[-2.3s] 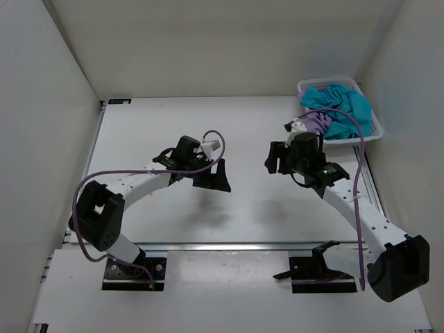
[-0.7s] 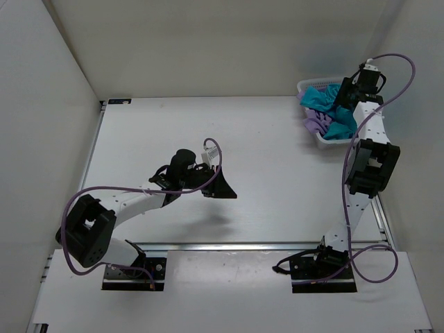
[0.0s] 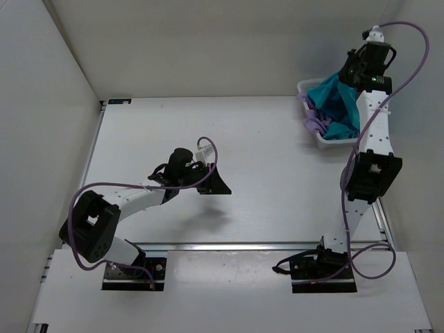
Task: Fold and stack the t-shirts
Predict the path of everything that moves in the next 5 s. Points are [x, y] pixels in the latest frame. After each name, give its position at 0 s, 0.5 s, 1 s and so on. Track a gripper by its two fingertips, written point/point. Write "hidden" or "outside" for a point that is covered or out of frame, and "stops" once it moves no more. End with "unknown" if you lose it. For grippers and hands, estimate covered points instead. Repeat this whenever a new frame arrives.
teal t-shirt: [340, 104] [272, 144] [260, 161] [210, 164] [221, 172] [235, 174] [235, 173] [235, 169] [235, 162] stops
robot's left gripper: [226, 191]/[231, 191] [191, 157]/[195, 154] [189, 169]/[193, 164] [180, 157]/[183, 152] [177, 160]/[180, 154] [220, 172]/[228, 173] [212, 189]/[225, 194] [220, 188]/[220, 188] [168, 150]/[170, 148] [149, 165]/[153, 159] [153, 187]/[158, 180]
robot's right gripper: [339, 71]/[339, 71] [264, 91]/[264, 91] [241, 150]/[241, 150] [219, 91]/[219, 91] [245, 118]/[246, 118] [268, 148]/[269, 149] [264, 202]/[271, 204] [267, 199]/[267, 199] [287, 173]/[287, 173] [286, 159]/[289, 160] [278, 175]/[283, 177]

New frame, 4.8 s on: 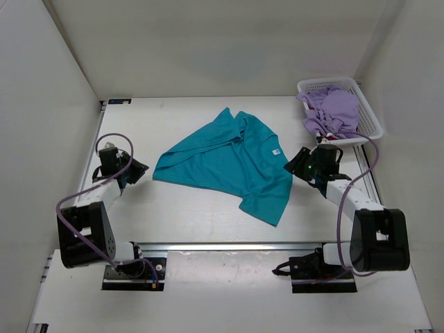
teal t-shirt: [233, 160] [233, 160] [235, 160] [236, 160] [238, 159] [238, 148] [232, 114] [234, 131] [232, 58] [223, 99] [218, 131]
robot's left gripper: [144, 173]/[148, 167] [154, 182]/[159, 174] [158, 175]/[158, 175] [169, 155]/[169, 155] [173, 159]/[173, 159] [180, 120]/[180, 120] [134, 60]/[134, 60] [163, 99]/[163, 99] [127, 39]/[127, 39] [143, 125]/[143, 125] [134, 76]/[134, 76]
robot's right gripper: [285, 166]/[289, 169] [272, 183]/[278, 184] [274, 199]/[279, 201] [273, 223]/[281, 224] [274, 220]/[275, 220] [299, 140]/[299, 140] [316, 45]/[316, 45] [292, 65]/[292, 65] outside [294, 145]/[294, 145] [295, 79]/[295, 79]

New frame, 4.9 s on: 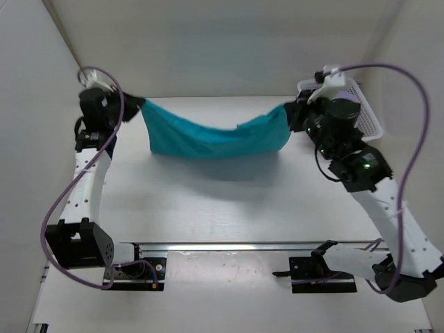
teal t-shirt: [215, 135] [231, 121] [225, 137] [233, 72] [211, 118] [218, 155] [219, 156] [217, 151] [215, 147] stops
robot's left gripper: [142, 97]/[142, 97] [126, 61]/[126, 61] [155, 86]/[155, 86] [133, 57]/[133, 57] [141, 134]/[141, 134] [148, 185]/[148, 185] [149, 179]/[149, 179] [147, 168]/[147, 168] [147, 167]/[147, 167] [142, 167]/[146, 160] [168, 163]/[171, 159]
robot's right gripper: [288, 103]/[288, 103] [323, 34]/[323, 34] [289, 68]/[289, 68] [318, 15]/[318, 15] [287, 142]/[287, 142] [281, 207]/[281, 207] [288, 190]/[288, 190] [279, 157]/[279, 157] [278, 149]/[278, 149] [273, 137]/[277, 138] [281, 166]/[282, 166]

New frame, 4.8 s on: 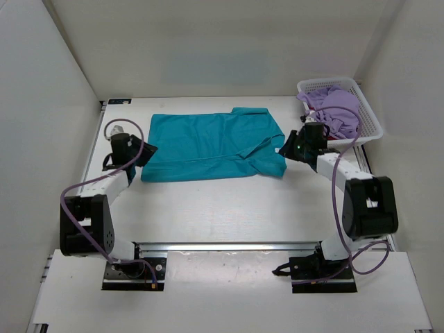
teal t-shirt: [214, 145] [214, 145] [214, 146] [215, 147] [215, 149] [215, 154] [215, 159] stops
robot's left gripper: [152, 153]/[156, 148] [174, 171]/[176, 168] [172, 171]/[174, 168] [171, 171]/[173, 168] [168, 177]/[169, 174] [164, 184]/[173, 176] [169, 179]/[172, 176] [171, 175]/[174, 171] [163, 142]/[166, 137] [156, 134]/[160, 128] [154, 134]/[158, 129]
robot's right gripper: [280, 152]/[280, 152] [279, 173]/[283, 174] [280, 174]/[284, 176] [281, 176]/[281, 176] [292, 187]/[292, 187] [292, 192]/[296, 194] [248, 175]/[248, 175] [236, 171]/[236, 171] [254, 124]/[257, 125] [261, 120]/[267, 122] [256, 111]/[260, 112]

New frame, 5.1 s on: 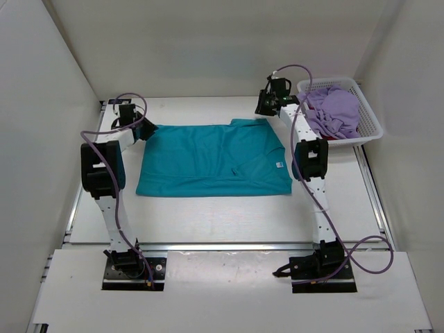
teal t-shirt: [215, 160] [215, 160] [215, 160] [215, 160] [215, 160] [215, 159] [217, 157] [221, 153] [221, 153] [221, 153] [218, 167]
robot's left gripper: [153, 132]/[157, 127] [148, 128]/[153, 122] [150, 124]/[154, 120] [153, 127]/[153, 127] [155, 129]/[155, 129] [155, 124]/[155, 124] [156, 125]/[156, 125] [156, 127]/[156, 127] [193, 133]/[196, 132] [213, 178]/[215, 177] [207, 187]/[209, 186]
robot's right gripper: [257, 112]/[260, 112] [260, 115]/[268, 117] [255, 118]/[255, 118] [253, 102]/[256, 102] [266, 112]/[271, 113] [255, 120]/[256, 120] [264, 112]/[264, 112] [266, 111]/[276, 112] [257, 103]/[257, 103] [258, 178]/[258, 178] [255, 190]/[255, 190]

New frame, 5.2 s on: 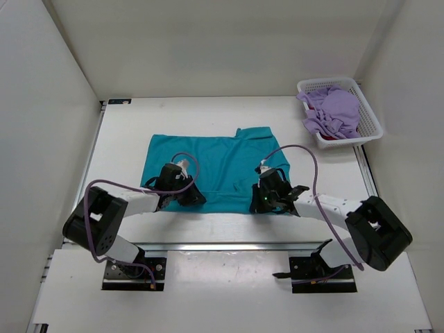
robot's left gripper: [203, 201]/[205, 200] [203, 197]/[207, 196] [206, 203]/[210, 202] [206, 202]/[210, 202] [205, 203]/[209, 202] [206, 203]/[210, 203] [206, 203]/[210, 202] [206, 203]/[210, 202] [205, 202]/[209, 201] [204, 176]/[208, 175] [187, 158]/[191, 156]
robot's right gripper: [251, 209]/[251, 209] [263, 139]/[267, 140] [264, 133]/[270, 134] [262, 130]/[262, 130] [269, 135]/[271, 135] [269, 125]/[273, 126] [264, 131]/[267, 133] [260, 138]/[260, 138] [259, 163]/[260, 163] [272, 153]/[274, 153] [263, 152]/[266, 153]

